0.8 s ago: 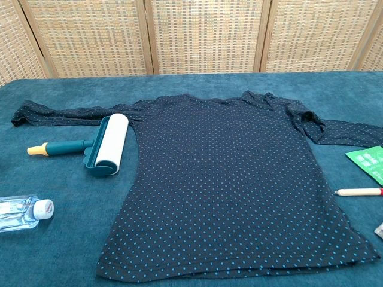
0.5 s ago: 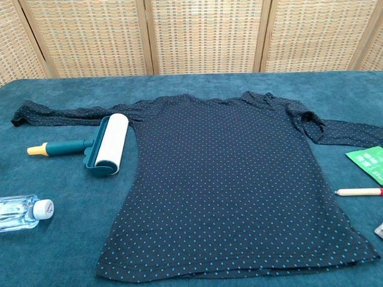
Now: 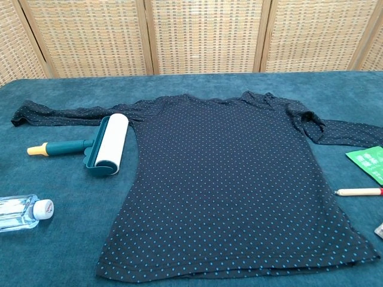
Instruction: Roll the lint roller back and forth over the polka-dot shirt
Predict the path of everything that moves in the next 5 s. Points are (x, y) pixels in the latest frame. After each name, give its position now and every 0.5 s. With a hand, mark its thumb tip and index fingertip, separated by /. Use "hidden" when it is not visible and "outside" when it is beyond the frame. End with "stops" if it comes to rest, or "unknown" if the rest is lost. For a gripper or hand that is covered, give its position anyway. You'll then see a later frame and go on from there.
teal lint roller: (93, 146) (93, 146) (93, 146) (93, 146) (93, 146) (93, 146) (95, 141) (108, 132) (129, 129) (141, 134) (160, 133)
five-fingered robot hand: outside outside (0, 127)/(11, 102) (23, 138)/(33, 118) (44, 149)/(52, 132) (52, 155)/(58, 139) (56, 153)/(61, 138) (69, 140)/(73, 126) (90, 129)/(95, 115) (102, 133)/(108, 120) (121, 131)/(126, 118)

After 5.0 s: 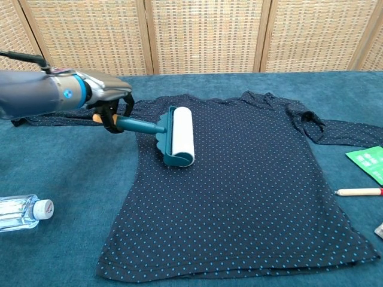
teal lint roller: (160, 133) (200, 137) (194, 138) (157, 135) (157, 134) (192, 136) (205, 137) (163, 132) (122, 132) (111, 135) (109, 139)
five-fingered robot hand: (121, 131)/(126, 118) (160, 137)/(163, 124) (154, 138)/(157, 124) (119, 135)/(124, 121) (119, 136)/(123, 122) (152, 139)/(154, 125) (164, 142)/(167, 127) (124, 135)/(127, 120) (84, 136)/(88, 121) (67, 133)/(79, 109) (35, 115)/(52, 77)

